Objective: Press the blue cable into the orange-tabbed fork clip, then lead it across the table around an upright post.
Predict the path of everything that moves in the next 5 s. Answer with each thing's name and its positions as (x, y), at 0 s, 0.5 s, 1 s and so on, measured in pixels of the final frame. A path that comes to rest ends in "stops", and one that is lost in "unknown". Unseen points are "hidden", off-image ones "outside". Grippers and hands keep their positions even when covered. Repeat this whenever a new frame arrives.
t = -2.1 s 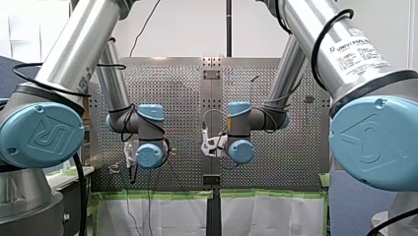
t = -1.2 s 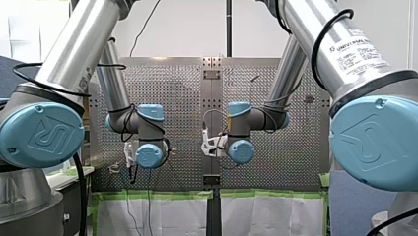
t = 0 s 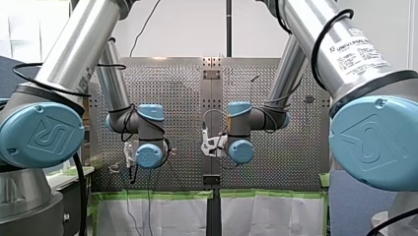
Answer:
robot's left gripper: (164, 144) (164, 144) (164, 144) (161, 160) (160, 168) (162, 154) (160, 146) (153, 157) (148, 158) (150, 161) (152, 161)
robot's right gripper: (224, 139) (224, 149) (224, 153) (224, 153) (224, 153) (212, 140) (212, 148) (211, 164) (212, 163) (217, 162) (217, 165)

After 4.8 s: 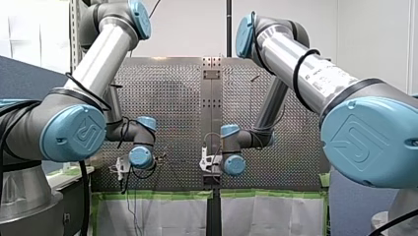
robot's left gripper: (151, 163) (147, 160) (142, 161) (142, 167) (143, 166) (145, 163) (145, 160) (147, 163) (147, 157) (148, 157) (149, 161)
robot's right gripper: (218, 162) (216, 165) (216, 163) (209, 160) (213, 167) (220, 171) (223, 172) (222, 166) (221, 157) (226, 154) (225, 155)

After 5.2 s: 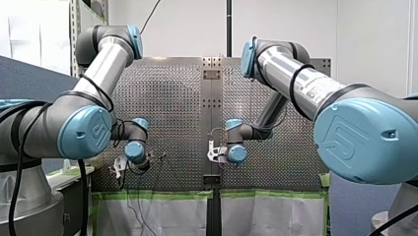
robot's left gripper: (145, 165) (146, 164) (148, 161) (153, 164) (155, 161) (155, 161) (156, 162) (166, 155) (177, 153) (178, 156) (179, 150)

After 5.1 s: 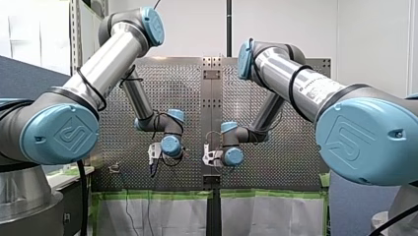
thin blue cable: (141, 197) (142, 197) (142, 197) (142, 197) (142, 197) (142, 196) (145, 191) (149, 185) (151, 181) (153, 178) (155, 174)
robot's left gripper: (179, 153) (178, 156) (177, 159) (177, 159) (176, 158) (176, 158) (180, 143) (185, 125) (191, 115) (192, 107) (192, 97)
robot's right gripper: (219, 159) (219, 159) (219, 159) (219, 160) (219, 160) (219, 158) (218, 136) (217, 119) (218, 110) (220, 98) (222, 90)

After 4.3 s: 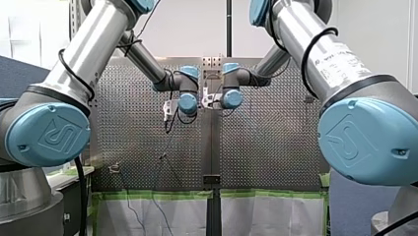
thin blue cable: (152, 179) (154, 176) (156, 172) (158, 167) (161, 163) (167, 162) (172, 162) (175, 162) (181, 164) (172, 166) (169, 170)
robot's left gripper: (192, 111) (192, 101) (193, 94) (199, 85) (206, 73) (209, 69) (210, 68) (210, 69) (210, 70) (205, 85) (200, 90)
robot's right gripper: (219, 103) (222, 93) (224, 86) (229, 71) (236, 63) (241, 60) (244, 58) (245, 58) (244, 59) (239, 67) (237, 78)

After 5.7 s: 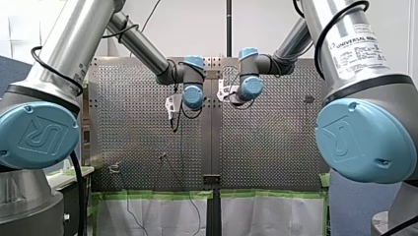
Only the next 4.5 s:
thin blue cable: (167, 176) (163, 181) (156, 187) (153, 194) (154, 198) stops
robot's left gripper: (196, 104) (194, 114) (190, 125) (182, 156) (179, 160) (172, 157) (159, 155) (151, 160) (155, 159) (155, 160)
robot's right gripper: (236, 100) (234, 119) (227, 132) (226, 141) (224, 143) (221, 146) (220, 150) stops

